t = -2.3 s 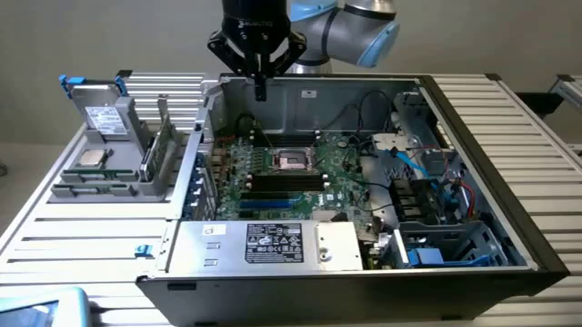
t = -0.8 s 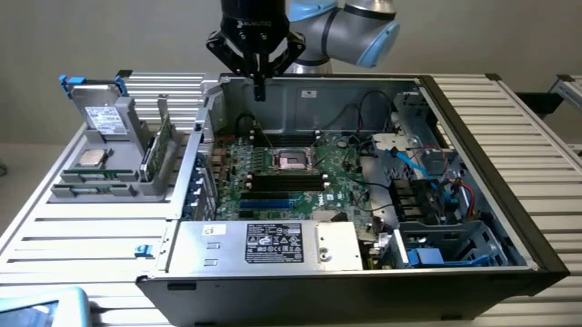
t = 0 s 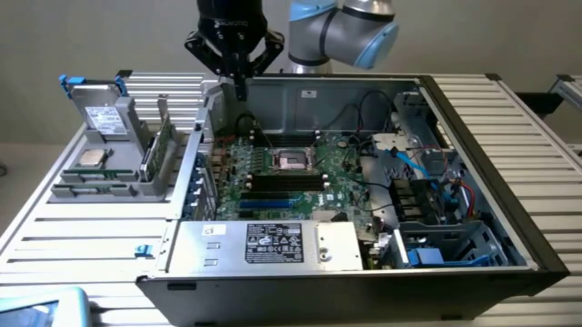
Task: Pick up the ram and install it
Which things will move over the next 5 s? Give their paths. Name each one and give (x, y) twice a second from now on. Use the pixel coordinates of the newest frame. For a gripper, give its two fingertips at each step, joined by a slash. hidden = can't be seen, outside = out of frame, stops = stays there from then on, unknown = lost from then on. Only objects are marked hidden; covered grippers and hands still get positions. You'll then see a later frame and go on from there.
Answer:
black two-finger gripper: (240, 100)/(244, 100) (225, 100)/(229, 100) (210, 100)/(213, 100) (194, 100)/(198, 100) (178, 100)/(182, 100) (163, 100)/(166, 100) (147, 99)/(151, 99) (131, 99)/(135, 99) (116, 99)/(120, 99) (101, 98)/(105, 98) (86, 98)/(90, 98)

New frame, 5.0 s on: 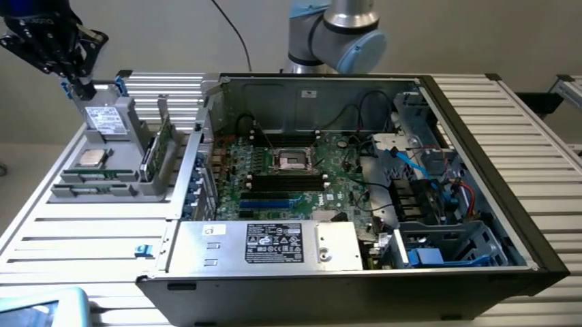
black two-finger gripper: (86, 98)/(90, 98) (71, 98)/(75, 98) (58, 98)/(61, 98) (45, 96)/(49, 96) (41, 96)/(45, 96) stops

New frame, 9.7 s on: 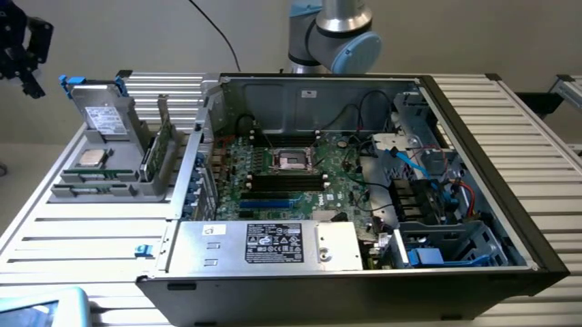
black two-finger gripper: (37, 97)/(40, 95) (36, 97)/(40, 95) (36, 97)/(39, 95) (36, 97)/(39, 95) (35, 97)/(38, 95) (35, 97)/(38, 95) (34, 98)/(37, 95) (32, 99)/(37, 95) (29, 101)/(40, 92) stops

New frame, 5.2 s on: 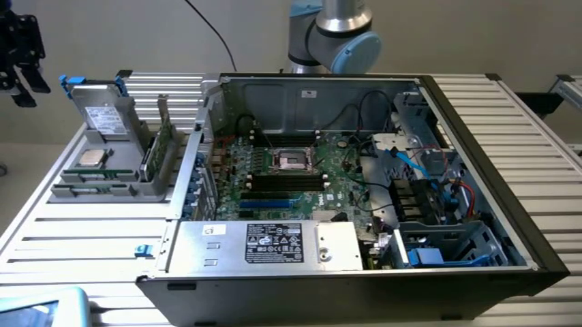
black two-finger gripper: (27, 106)/(44, 92) (31, 111)/(47, 96) (35, 115)/(50, 100) (39, 119)/(53, 105) (43, 124)/(56, 109) (47, 129)/(60, 114) (52, 135)/(65, 120) (56, 139)/(68, 124) (60, 143)/(72, 128) (64, 147)/(76, 132) (68, 151)/(79, 136)

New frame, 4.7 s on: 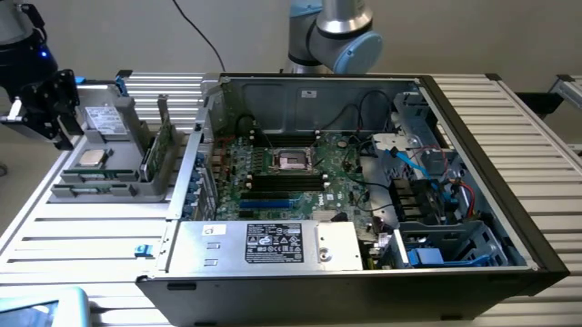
black two-finger gripper: (65, 149)/(77, 134) (69, 153)/(80, 138) (72, 157)/(84, 142) (76, 161)/(87, 146) (79, 165)/(90, 150) (83, 170)/(93, 155) (87, 175)/(97, 160) (90, 180)/(101, 164) (93, 183)/(104, 167) (96, 186)/(106, 170) (98, 188)/(108, 173)

